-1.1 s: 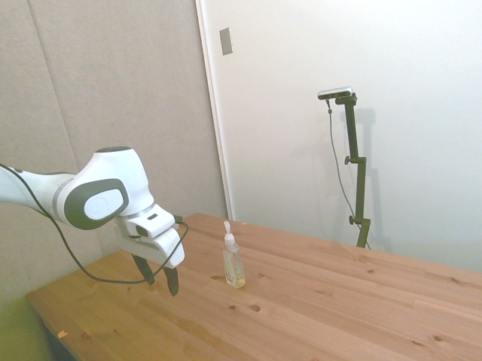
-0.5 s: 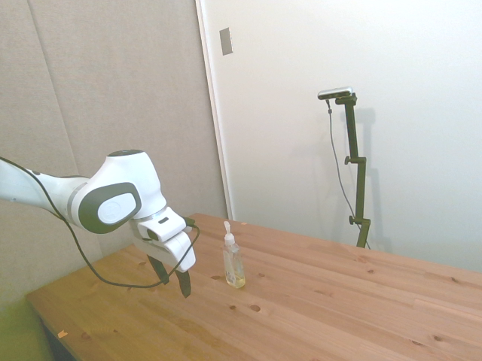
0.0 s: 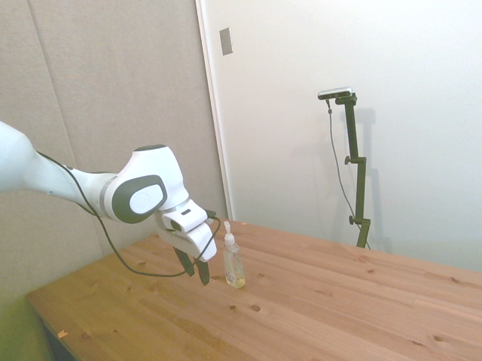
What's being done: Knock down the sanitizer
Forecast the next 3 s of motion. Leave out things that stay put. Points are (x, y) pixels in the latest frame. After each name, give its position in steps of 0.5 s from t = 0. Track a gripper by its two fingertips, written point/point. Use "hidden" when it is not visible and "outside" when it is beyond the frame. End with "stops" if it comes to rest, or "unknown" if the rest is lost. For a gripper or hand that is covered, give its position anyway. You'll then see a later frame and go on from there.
clear sanitizer pump bottle: (233, 261) (236, 259) (239, 258) (242, 256) (246, 258) (249, 259) (252, 260)
gripper: (207, 280)/(192, 271) (217, 271)/(209, 267) (222, 270)/(221, 269) (240, 259)/(240, 259) (256, 249)/(256, 249) (254, 246)/(254, 246) (251, 247)/(247, 245)

